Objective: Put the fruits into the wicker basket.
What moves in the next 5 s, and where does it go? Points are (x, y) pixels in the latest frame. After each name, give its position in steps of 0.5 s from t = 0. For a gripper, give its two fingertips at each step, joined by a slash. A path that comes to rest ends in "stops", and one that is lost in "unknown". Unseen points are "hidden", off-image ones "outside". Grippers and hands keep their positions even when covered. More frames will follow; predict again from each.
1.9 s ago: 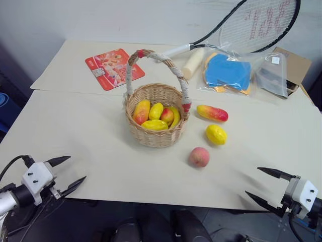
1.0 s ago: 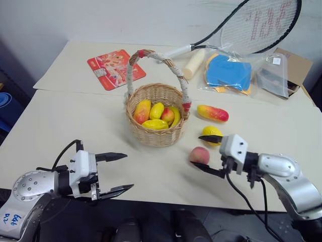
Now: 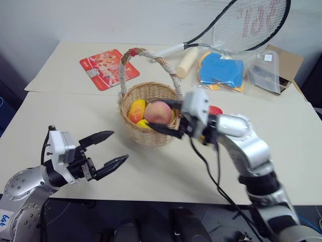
pink peach: (158, 113) (147, 109) (146, 109) (143, 110) (143, 110) (142, 109) (143, 109) (144, 109) (148, 109) (142, 109) (137, 108)
yellow lemon: (208, 134) (207, 134) (212, 134) (208, 132) (209, 130) (185, 125) (145, 110) (169, 118) (172, 118) (166, 118) (161, 117)
red and yellow mango: (207, 111) (206, 111) (210, 111) (207, 110) (207, 110) (206, 110) (209, 110) (209, 110) (212, 111) (207, 109) (202, 107)
wicker basket: (151, 102) (150, 102) (156, 102) (152, 103) (153, 103) (151, 102) (153, 102) (154, 102) (158, 102) (151, 102) (145, 101)
left gripper: (114, 132)/(129, 155) (112, 127)/(129, 148) (121, 136)/(133, 162) (131, 142)/(140, 169) (132, 143)/(143, 170) (118, 134)/(133, 158) (105, 127)/(122, 148) (107, 126)/(125, 147) (117, 118)/(130, 145) (128, 99)/(142, 123) (138, 86)/(151, 108)
right gripper: (153, 101)/(146, 125) (145, 91)/(135, 120) (224, 139)/(213, 161) (241, 140)/(225, 157) (220, 128)/(207, 140) (179, 114)/(172, 132) (138, 99)/(131, 117) (146, 96)/(140, 129) (242, 134)/(228, 153) (229, 112)/(218, 130) (207, 90)/(198, 109)

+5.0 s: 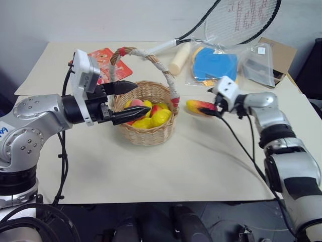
pink peach: (137, 108) (138, 108) (139, 109) (141, 108) (137, 107) (139, 107) (140, 107) (160, 108) (224, 98) (248, 94) (247, 93)
yellow lemon: (161, 117) (161, 117) (163, 117) (165, 116) hidden (166, 116) (165, 116) (187, 119) (243, 117) (263, 114) (262, 111)
red and yellow mango: (202, 107) (202, 107) (206, 132) (143, 116) (141, 120) (142, 120) (142, 120) (162, 122) (219, 108) (242, 101) (242, 99)
wicker basket: (145, 101) (146, 101) (147, 101) (149, 101) (145, 100) (148, 100) (149, 100) (172, 100) (237, 94) (260, 91) (259, 90)
left gripper: (138, 86)/(151, 108) (123, 97)/(137, 115) (109, 120)/(121, 143) (95, 125)/(111, 144) (91, 124)/(109, 143) (92, 119)/(110, 139) (103, 113)/(119, 137) (116, 116)/(130, 139) (129, 114)/(139, 137) (131, 117)/(139, 140) (120, 131)/(128, 154)
right gripper: (207, 90)/(198, 109) (204, 98)/(196, 112) (207, 125)/(203, 141) (150, 112)/(139, 130) (141, 97)/(129, 122) (177, 114)/(172, 138) (172, 100)/(167, 113) (195, 98)/(191, 105) (260, 98)/(254, 102) (284, 106)/(276, 111) (291, 124)/(275, 137)

